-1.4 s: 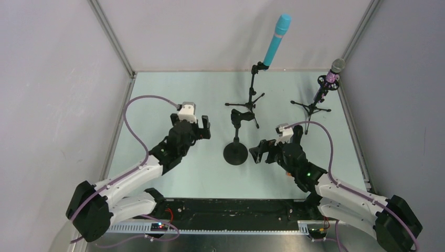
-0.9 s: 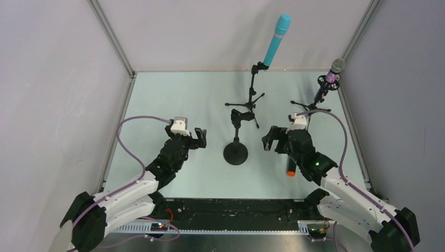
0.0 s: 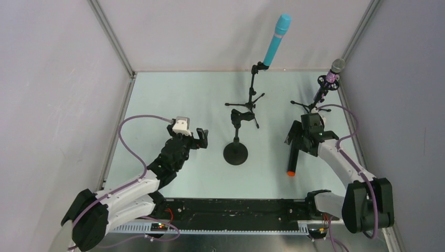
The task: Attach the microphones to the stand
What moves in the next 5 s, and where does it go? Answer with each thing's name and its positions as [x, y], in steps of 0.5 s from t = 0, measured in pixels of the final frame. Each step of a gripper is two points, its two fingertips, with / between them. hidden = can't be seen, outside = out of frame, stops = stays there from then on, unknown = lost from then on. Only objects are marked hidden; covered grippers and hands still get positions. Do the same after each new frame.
black microphone with orange end: [294, 150] [293, 150] [292, 149] [291, 148] [287, 142] [295, 129] [297, 131] [296, 134] [289, 138] [287, 137] [284, 131]
robot's left gripper: [187, 127]/[206, 130] [188, 128]/[207, 130] [187, 127]/[206, 130] [186, 128]/[205, 130] [186, 128]/[205, 130] [186, 128]/[205, 130] [188, 127]/[207, 130] [193, 101]/[214, 106] [205, 83]/[224, 92] [228, 91]/[236, 113] [240, 102]/[241, 125]
robot's right gripper: [288, 142]/[307, 150] [287, 144]/[304, 150] [288, 141]/[298, 144] [288, 141]/[296, 143] [284, 136]/[292, 137] [291, 118]/[299, 118] [294, 122]/[301, 120] [289, 126]/[297, 123] [282, 131]/[288, 127] [280, 131]/[287, 127] [278, 125]/[284, 121]

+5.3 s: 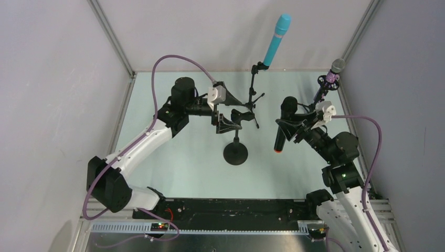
black microphone with orange end: [284, 124] [276, 116] [268, 108] [265, 105] [263, 104] [257, 106] [254, 106] [253, 103] stops
robot's left gripper: [242, 104]/[242, 127] [240, 104]/[241, 126] [239, 103]/[240, 125] [239, 103]/[240, 125] [239, 114]/[239, 115] [239, 112]/[239, 116] [239, 112]/[239, 116] [238, 111]/[238, 116] [238, 111]/[238, 116] [237, 102]/[239, 124] [237, 101]/[239, 123]
robot's right gripper: [277, 118]/[284, 113] [270, 108]/[277, 102] [261, 105]/[268, 98] [258, 102]/[265, 95] [256, 102]/[263, 95] [249, 104]/[256, 96] [246, 103]/[253, 96] [245, 100]/[252, 94] [244, 99]/[252, 93] stops

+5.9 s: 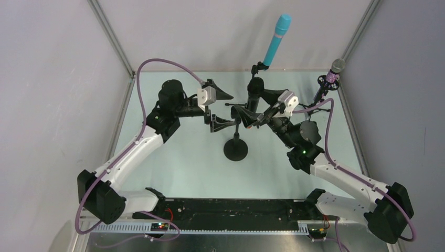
black microphone with orange end: [252, 102] [252, 102] [252, 102] [252, 102] [254, 102] [256, 102] [255, 107] [252, 113] [250, 118] stops
robot's left gripper: [234, 99]/[236, 122] [233, 98]/[236, 119] [236, 99]/[238, 108] [239, 104]/[239, 105] [242, 108]/[242, 108] [244, 108]/[244, 108] [241, 120]/[241, 120] [240, 121]/[240, 121] [237, 117]/[239, 120] [225, 98]/[237, 114] [207, 99]/[222, 111]
robot's right gripper: [236, 103]/[254, 87] [245, 106]/[264, 91] [261, 119]/[281, 105] [262, 134]/[281, 124] [262, 136]/[280, 127] [262, 137]/[280, 129] [263, 138]/[281, 130] stops

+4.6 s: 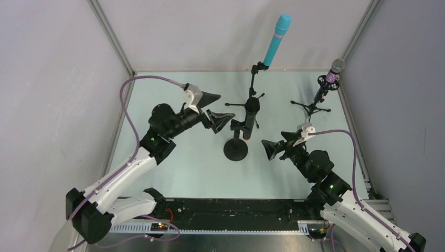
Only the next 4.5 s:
robot's left gripper: [221, 96]/[234, 113] [205, 100]/[220, 110] [193, 110]/[210, 114] [182, 125]/[201, 125] [165, 125]/[186, 124] [148, 133]/[168, 130] [147, 128]/[167, 125] [144, 123]/[164, 119] stops
robot's right gripper: [263, 140]/[281, 132] [263, 140]/[281, 133] [265, 140]/[284, 134] [271, 141]/[290, 138] [290, 135]/[310, 138] [291, 134]/[312, 134] [288, 130]/[308, 129] [294, 122]/[314, 123] stops

